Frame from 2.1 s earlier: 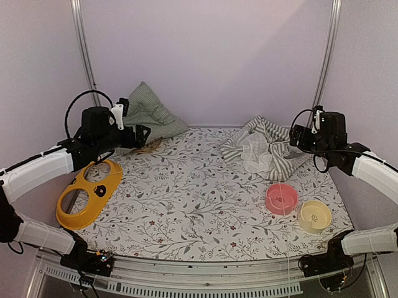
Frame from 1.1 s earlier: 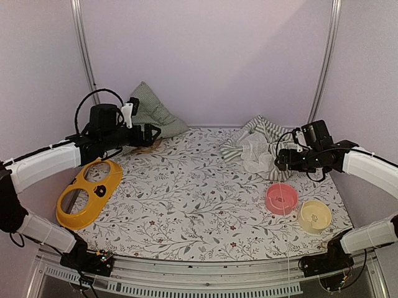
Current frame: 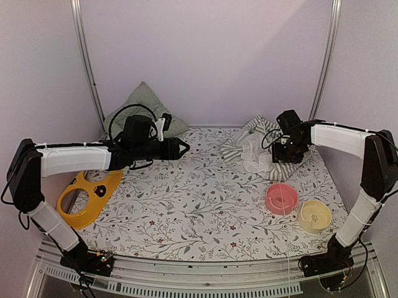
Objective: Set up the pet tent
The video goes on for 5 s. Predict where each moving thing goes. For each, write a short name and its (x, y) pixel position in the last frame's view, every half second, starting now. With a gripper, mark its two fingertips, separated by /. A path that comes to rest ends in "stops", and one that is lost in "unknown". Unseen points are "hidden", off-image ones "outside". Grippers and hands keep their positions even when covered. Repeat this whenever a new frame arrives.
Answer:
striped fabric pet tent: (266, 149) (266, 148) (262, 148) (261, 152) (261, 155) (261, 155) (262, 155) (258, 151) (255, 146) (245, 139) (235, 127)
thin white tent pole: (284, 217) (281, 216) (256, 212) (244, 214) (244, 217) (240, 217) (242, 217) (241, 213) (240, 209) (236, 204) (224, 193)
robot's left gripper: (178, 149)/(190, 149) (190, 156)/(201, 157) (198, 162)/(207, 163) (223, 167)/(231, 170) (241, 175)/(247, 179) (239, 187)/(243, 190) (242, 187)/(243, 187) (243, 186)/(243, 186) (236, 172)/(241, 176) (219, 166)/(226, 170) (197, 179)/(202, 183)
robot's right gripper: (274, 159)/(289, 159) (273, 156)/(278, 156) (262, 147)/(263, 147) (253, 156)/(254, 156) (252, 165)/(254, 165) (250, 168)/(261, 169) (236, 229)/(248, 227) (237, 241)/(237, 241) (238, 209)/(239, 209) (232, 196)/(232, 196) (220, 171)/(221, 171)

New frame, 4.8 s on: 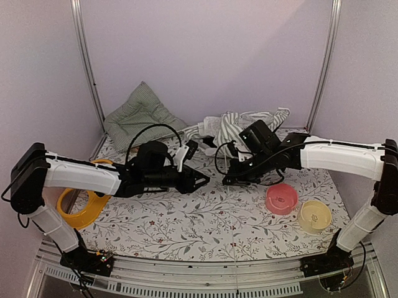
striped fabric pet tent: (236, 131) (233, 118) (233, 114) (233, 113) (234, 112) (234, 111) (234, 111) (236, 110) (244, 114) stops
thin white tent pole: (229, 199) (213, 180) (208, 171) (208, 169) (208, 168) (209, 166) (210, 165) (210, 163) (214, 155) (213, 152) (211, 149)
robot's left gripper: (203, 177)/(209, 180) (199, 191)/(205, 194) (206, 209)/(211, 212) (208, 212)/(212, 214) (205, 226)/(209, 229) (207, 228)/(210, 230) (208, 233)/(211, 234) (200, 228)/(200, 228) (197, 217)/(197, 217) (197, 216)/(197, 216) (202, 209)/(202, 209)
robot's right gripper: (225, 181)/(225, 181) (211, 158)/(211, 159) (207, 147)/(207, 147) (207, 146)/(208, 146) (208, 145)/(209, 145) (209, 143)/(209, 143) (210, 141)/(210, 141) (212, 139)/(213, 140) (219, 132)/(234, 137) (223, 147)/(243, 151) (218, 140)/(233, 145)

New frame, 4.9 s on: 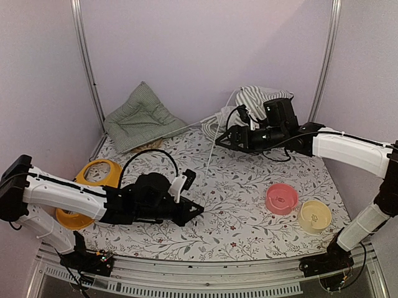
striped fabric pet tent: (246, 114) (244, 113) (243, 112) (243, 113) (243, 113) (244, 113) (243, 113) (244, 117) (247, 126) (244, 132) (240, 135)
thin white tent pole: (211, 150) (211, 148) (211, 146) (211, 144) (211, 141) (210, 139) (209, 138) (208, 144) (205, 159) (203, 174) (203, 176)
robot's left gripper: (202, 210)/(202, 210) (203, 207)/(203, 207) (203, 206)/(203, 206) (205, 203)/(205, 203) (204, 199)/(204, 199) (203, 197)/(203, 197) (202, 196)/(202, 196) (202, 196)/(202, 196) (205, 197)/(205, 197) (175, 251)/(175, 251) (174, 257)/(174, 257)
robot's right gripper: (217, 141)/(233, 146) (246, 125)/(262, 130) (259, 101)/(272, 102) (246, 97)/(258, 94) (249, 95)/(250, 95) (243, 89)/(262, 84) (246, 91)/(260, 87) (247, 95)/(251, 94) (246, 114)/(246, 114) (234, 147)/(235, 147) (222, 174)/(222, 173)

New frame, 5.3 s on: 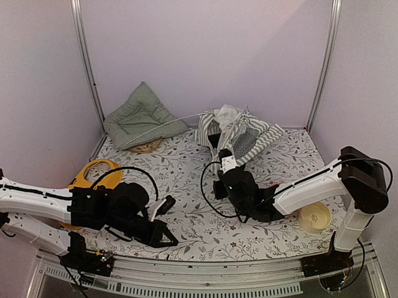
striped fabric pet tent: (236, 137) (232, 130) (227, 123) (224, 120) (222, 118) (221, 121) (220, 127) (220, 128) (220, 127) (224, 135) (228, 137)
thin white tent pole: (202, 177) (201, 165) (200, 153) (191, 134) (183, 121) (180, 113) (179, 106) (180, 100) (182, 95) (191, 108) (199, 108)
robot's left gripper: (177, 242)/(177, 242) (197, 229)/(197, 229) (200, 207)/(200, 207) (198, 181)/(198, 181) (189, 166)/(189, 166) (176, 156)/(176, 156) (174, 145)/(174, 145) (171, 132)/(171, 132) (169, 127)/(169, 127) (183, 138)/(183, 138) (191, 128)/(191, 128)
robot's right gripper: (217, 174)/(218, 174) (212, 164)/(212, 164) (208, 162)/(208, 162) (195, 157)/(195, 157) (187, 149)/(188, 149) (180, 147)/(181, 147) (176, 142)/(177, 142) (168, 134)/(168, 134) (172, 131)/(172, 132) (193, 145)/(193, 146) (202, 134)/(202, 134)

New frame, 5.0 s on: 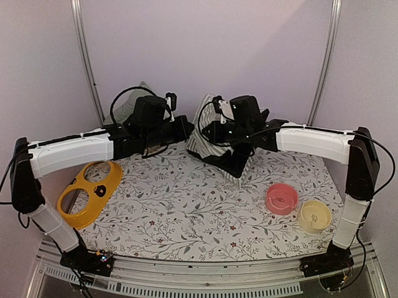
striped fabric pet tent: (228, 137) (236, 133) (244, 129) (266, 124) (288, 119) (288, 118) (288, 118) (288, 118) (288, 118) (282, 118) (246, 119)
thin white tent pole: (200, 108) (203, 102) (205, 96) (221, 93) (238, 90) (238, 89) (238, 88) (238, 87) (238, 87) (229, 105) (202, 129)
robot's left gripper: (192, 127)/(192, 127) (193, 127)/(193, 127) (190, 121)/(190, 121) (193, 119)/(193, 119) (199, 120)/(199, 120) (202, 120)/(202, 120) (203, 121)/(203, 121) (203, 121)/(203, 121) (203, 121)/(203, 121) (200, 139)/(200, 139) (182, 177)/(182, 177)
robot's right gripper: (202, 134)/(203, 134) (207, 133)/(209, 133) (211, 139)/(216, 138) (220, 136)/(232, 136) (289, 104)/(302, 115) (277, 93)/(285, 103) (272, 99)/(276, 111) (275, 100)/(276, 111) (274, 104)/(274, 106) (261, 103)/(261, 104) (216, 108)/(216, 109)

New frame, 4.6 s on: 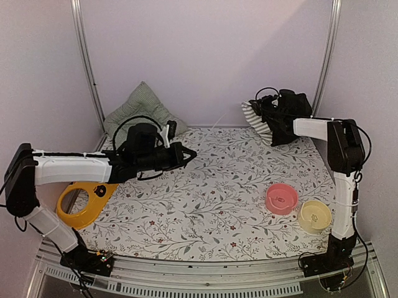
striped fabric pet tent: (279, 119) (239, 120) (237, 125) (245, 135) (253, 145) (247, 148) (240, 150) (243, 156) (247, 162) stops
thin white tent pole: (224, 115) (196, 130) (186, 116) (189, 116) (193, 118) (189, 118) (185, 118) (190, 127) (195, 134) (196, 133) (197, 130)
pink pet bowl: (282, 199) (282, 199) (282, 199) (282, 199) (282, 199) (280, 200) (277, 201) (274, 203) stops
robot's left gripper: (197, 155)/(197, 155) (177, 175)/(177, 175) (171, 166)/(171, 166) (185, 166)/(185, 166) (182, 159)/(182, 159) (141, 134)/(141, 134) (160, 139)/(160, 139) (164, 148)/(164, 148) (170, 151)/(170, 151) (168, 150)/(168, 150) (174, 154)/(174, 154)
robot's right gripper: (249, 102)/(249, 103) (206, 113)/(206, 114) (201, 144)/(202, 145) (210, 157)/(210, 158) (209, 155)/(210, 156) (181, 149)/(181, 149) (178, 158)/(178, 158) (185, 167)/(186, 167) (186, 168)/(187, 168) (183, 160)/(184, 160) (185, 159)/(186, 159)

